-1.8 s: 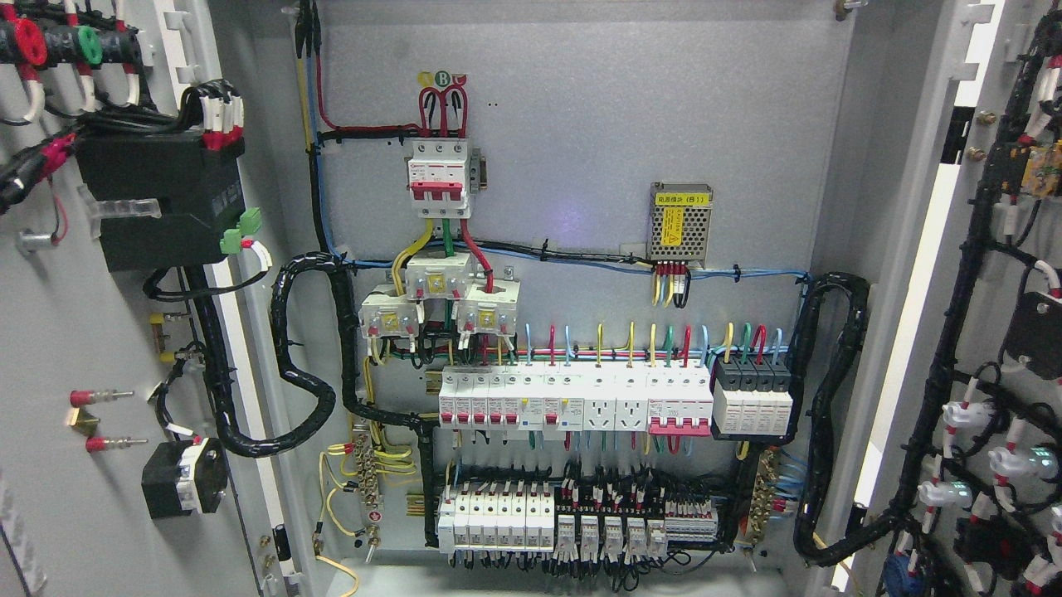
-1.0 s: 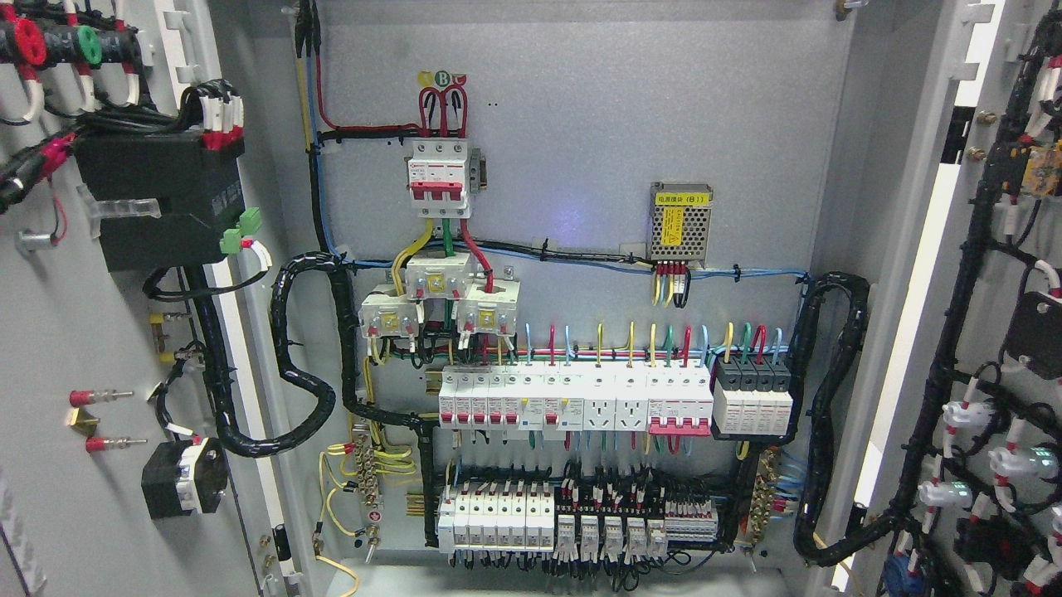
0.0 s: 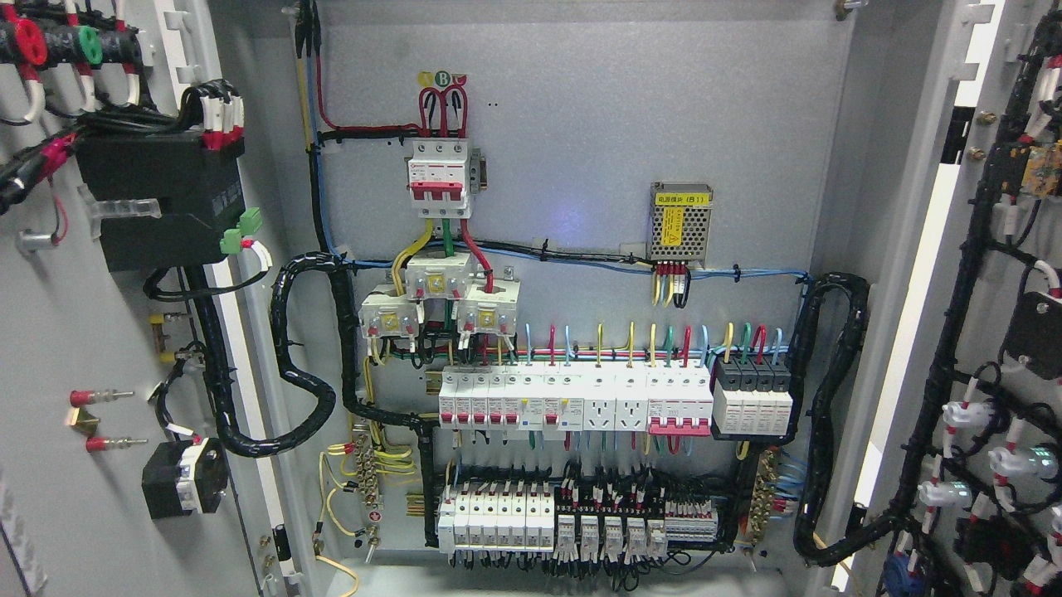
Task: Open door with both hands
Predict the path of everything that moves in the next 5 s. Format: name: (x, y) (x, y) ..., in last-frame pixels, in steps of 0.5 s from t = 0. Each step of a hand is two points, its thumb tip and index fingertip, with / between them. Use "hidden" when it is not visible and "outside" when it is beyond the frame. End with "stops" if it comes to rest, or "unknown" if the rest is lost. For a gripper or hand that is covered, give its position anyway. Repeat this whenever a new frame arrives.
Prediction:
grey cabinet door with black meter: (113, 305) (113, 305) (111, 305) (110, 307) (106, 311) (103, 314) (100, 319) (98, 324) (96, 327) stops

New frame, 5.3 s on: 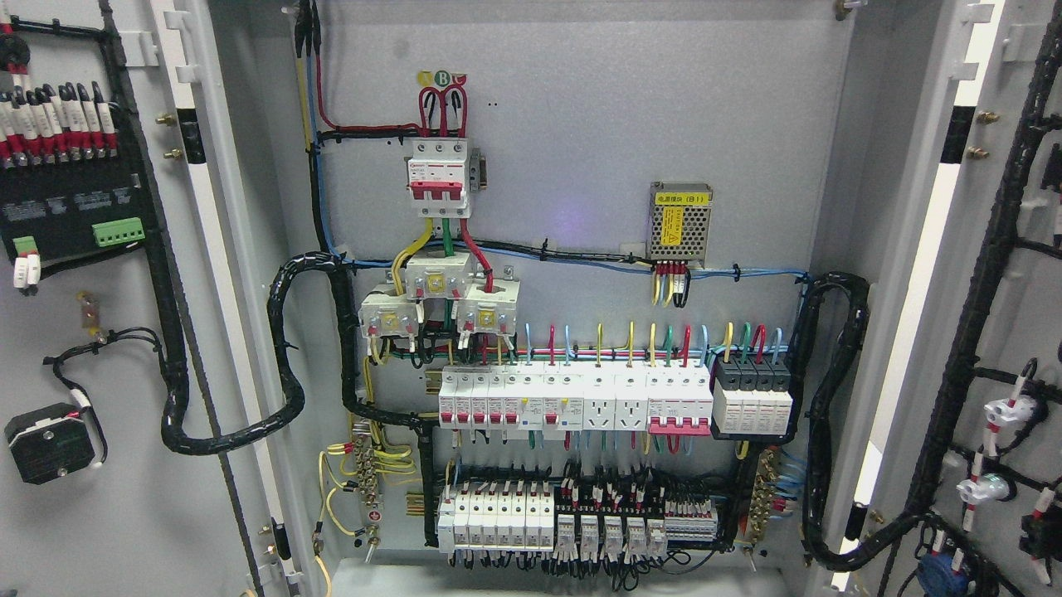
left hand: outside outside (17, 594)/(20, 577) (29, 587)/(23, 566) (46, 583)/(38, 563) (64, 581)/(58, 562) (78, 579)/(73, 561) (78, 579)/(73, 561) outside outside outside

